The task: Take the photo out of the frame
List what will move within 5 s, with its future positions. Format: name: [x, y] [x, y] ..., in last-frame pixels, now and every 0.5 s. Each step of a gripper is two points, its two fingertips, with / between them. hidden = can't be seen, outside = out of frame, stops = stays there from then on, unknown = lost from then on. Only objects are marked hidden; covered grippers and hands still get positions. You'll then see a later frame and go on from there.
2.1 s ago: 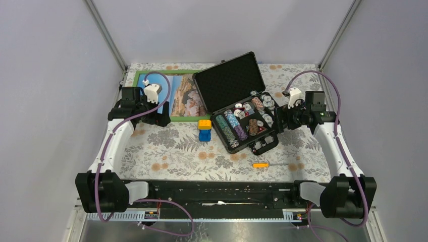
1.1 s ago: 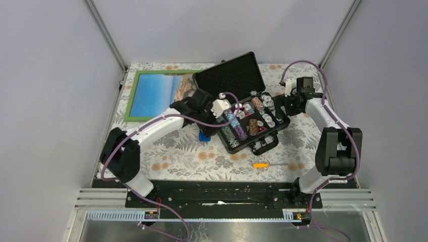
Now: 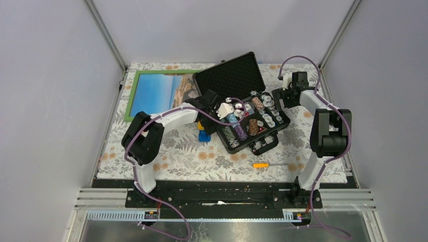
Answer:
black poker chip case: [240, 104] [243, 102] [255, 95] [269, 88] [274, 86] [275, 86] [276, 86] [283, 85] [296, 85] stops
yellow and blue toy: [205, 130] [204, 131] [204, 129] [205, 128] [205, 128] [205, 128] [205, 128] [205, 128] [205, 128] [208, 129] [220, 124]
robot's left gripper: [204, 116]/[212, 132] [204, 117]/[212, 132] [220, 105]/[229, 119] [232, 94]/[242, 106] [221, 96]/[232, 109] [171, 87]/[187, 94] [173, 101]/[188, 107] [174, 100]/[189, 107] [177, 118]/[188, 128] [189, 132]/[196, 144] [213, 128]/[218, 139]
robot's right gripper: [277, 109]/[293, 103] [278, 108]/[294, 104] [292, 100]/[309, 97] [306, 96]/[324, 93] [269, 83]/[285, 74] [224, 103]/[235, 94] [225, 105]/[238, 96] [232, 99]/[245, 90] [248, 96]/[260, 87] [252, 95]/[266, 87] [261, 95]/[276, 89]

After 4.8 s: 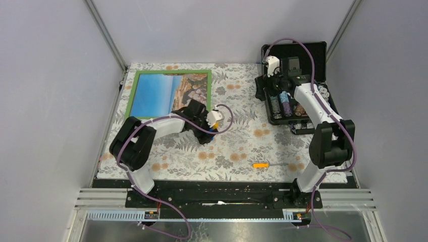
yellow and blue toy: [211, 130] [239, 112] [243, 91] [243, 81] stops
green picture frame with photo: [171, 96] [171, 96] [171, 96] [171, 96] [171, 96] [179, 100] [198, 110] [202, 119] stops
robot's left gripper: [204, 130]/[210, 142] [230, 114]/[236, 123] [230, 96]/[241, 107] [206, 98]/[220, 105] [205, 100]/[217, 104] [205, 113]/[209, 116] [206, 142]/[208, 146] [190, 154]/[192, 164] [213, 144]/[216, 157] [216, 153]/[217, 158] [219, 151]/[220, 154]
robot's right gripper: [256, 96]/[271, 89] [270, 94]/[286, 90] [271, 96]/[287, 91] [269, 97]/[284, 93] [268, 99]/[283, 96] [267, 100]/[282, 97] [252, 105]/[266, 100] [245, 110]/[258, 107] [243, 120]/[255, 121] [239, 126]/[251, 129] [235, 131]/[245, 136]

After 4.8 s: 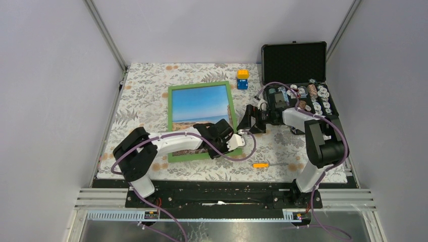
green picture frame with photo: [203, 121] [201, 120] [200, 121] [199, 120] [199, 119] [201, 113] [204, 104] [200, 97] [184, 93] [182, 98] [183, 107]
robot's left gripper: [218, 153]/[219, 156] [220, 147]/[221, 150] [220, 147]/[221, 150] [221, 147]/[222, 150] [218, 135]/[224, 150] [181, 101]/[197, 114] [163, 97]/[182, 102] [143, 89]/[163, 88] [118, 87]/[136, 80] [109, 90]/[126, 83] [108, 90]/[126, 83]
robot's right gripper: [237, 129]/[247, 133] [232, 133]/[240, 138] [229, 130]/[233, 137] [226, 133]/[229, 139] [226, 134]/[227, 136] [225, 123]/[226, 124] [232, 111]/[235, 111] [232, 108]/[236, 106] [226, 100]/[229, 96] [221, 106]/[221, 102] [213, 121]/[214, 114]

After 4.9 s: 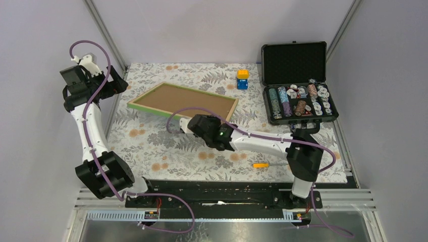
green picture frame with photo: [183, 106] [185, 116] [186, 120] [186, 120] [186, 120] [186, 120] [186, 121] [188, 124] [192, 127] [197, 126] [200, 125]
robot's left gripper: [109, 90]/[126, 83] [112, 95]/[130, 89] [117, 103]/[134, 98] [124, 110]/[141, 108] [138, 137]/[153, 144] [142, 149]/[155, 157] [145, 145]/[159, 153] [144, 138]/[159, 144] [149, 125]/[162, 131] [161, 113]/[174, 119] [165, 108]/[178, 112]
robot's right gripper: [213, 122]/[214, 115] [207, 140]/[208, 127] [204, 156]/[204, 139] [194, 168]/[195, 148] [216, 103]/[227, 92] [218, 102]/[228, 92] [218, 108]/[229, 99] [223, 121]/[232, 112] [227, 139]/[236, 132] [230, 151]/[239, 144] [231, 155]/[240, 147]

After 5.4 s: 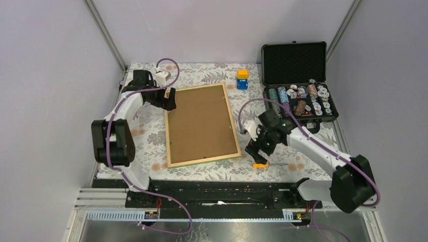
orange-handled screwdriver: [268, 165] [268, 165] [267, 163] [262, 149] [234, 128] hidden hidden [203, 124] [201, 124] [203, 125] [216, 125]
robot's left gripper: [162, 102]/[176, 107] [165, 108]/[179, 115] [170, 110]/[183, 118] [175, 111]/[187, 117] [188, 117]/[195, 119] [202, 122]/[206, 121] [207, 124]/[209, 123] [208, 124]/[209, 123] [199, 122]/[201, 122] [202, 126]/[204, 128] [214, 124]/[216, 127]
robot's right gripper: [256, 162]/[263, 147] [274, 174]/[276, 160] [269, 165]/[269, 159] [266, 158]/[266, 158] [234, 123]/[234, 123] [217, 122]/[217, 122] [212, 124]/[212, 124] [212, 125]/[212, 123] [227, 111]/[238, 99] [233, 119]/[245, 115] [231, 121]/[240, 120]

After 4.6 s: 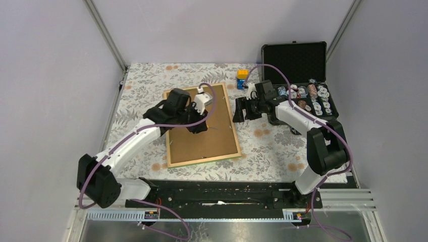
orange-handled screwdriver: [206, 126] [217, 125] hidden hidden hidden hidden hidden hidden [211, 117] [208, 125] [211, 135]
robot's left gripper: [205, 126]/[207, 128] [216, 123]/[217, 126] [220, 120]/[222, 123] [222, 121]/[223, 124] [223, 122]/[224, 125] [224, 123]/[226, 126] [225, 126]/[226, 129] [219, 128]/[221, 131] [215, 124]/[217, 127] [202, 127]/[203, 129] [207, 135]/[208, 137]
robot's right gripper: [233, 121]/[244, 118] [230, 122]/[239, 121] [229, 120]/[236, 120] [229, 120]/[234, 120] [229, 121]/[233, 120] [229, 120]/[233, 120] [229, 120]/[233, 120] [229, 120]/[233, 120] [228, 121]/[235, 120] [228, 122]/[234, 111] [218, 150]/[218, 140]

